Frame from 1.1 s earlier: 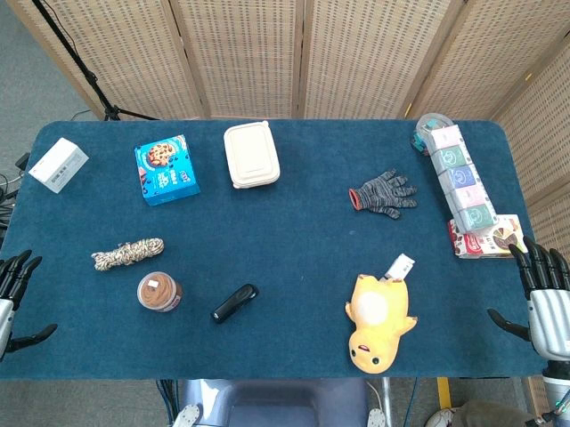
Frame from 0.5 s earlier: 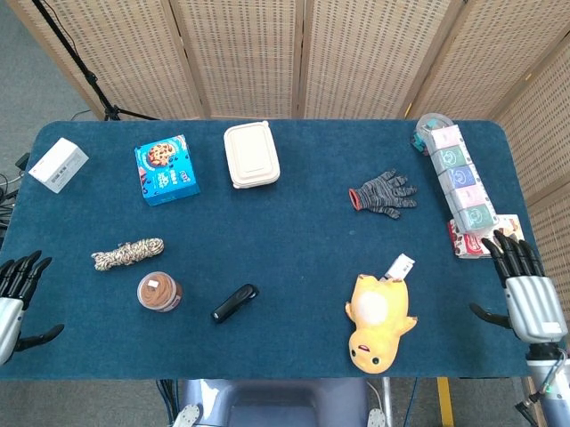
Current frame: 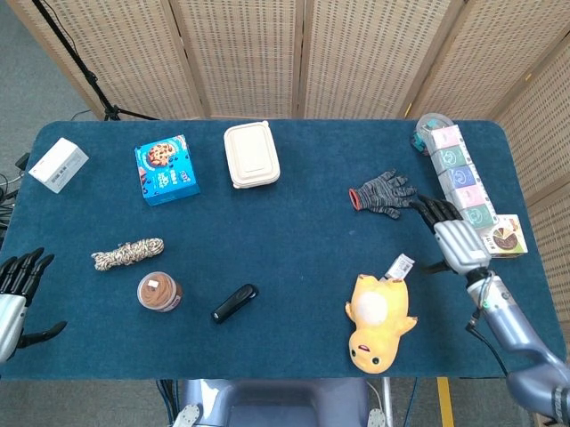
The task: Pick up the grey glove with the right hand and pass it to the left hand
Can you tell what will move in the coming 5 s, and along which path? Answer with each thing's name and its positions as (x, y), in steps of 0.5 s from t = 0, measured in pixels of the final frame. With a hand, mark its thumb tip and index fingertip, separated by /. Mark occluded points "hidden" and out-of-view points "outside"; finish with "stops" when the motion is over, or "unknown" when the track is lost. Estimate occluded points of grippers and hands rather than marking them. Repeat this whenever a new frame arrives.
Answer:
grey knit glove with red cuff: (383, 195) (383, 195) (383, 195) (381, 195) (372, 202) (362, 202) (326, 226) (293, 242) (271, 248) (262, 253) (256, 255)
left robot hand: (66, 323)/(53, 256) (63, 316)/(49, 249) (61, 310)/(44, 243) (61, 307)/(43, 241) (61, 308)/(45, 242) (72, 307)/(62, 242) (105, 302)/(118, 237) (145, 307)/(177, 246) (170, 311)/(208, 253) (187, 312)/(225, 254) (195, 314)/(232, 257)
right robot hand: (422, 270)/(411, 203) (402, 238)/(396, 180) (386, 221)/(385, 170) (381, 218)/(380, 177) (377, 212)/(375, 190) (368, 211)/(365, 190) (337, 234)/(331, 213) (305, 252)/(301, 228) (283, 259)/(279, 235) (274, 264)/(270, 241) (268, 267)/(263, 243)

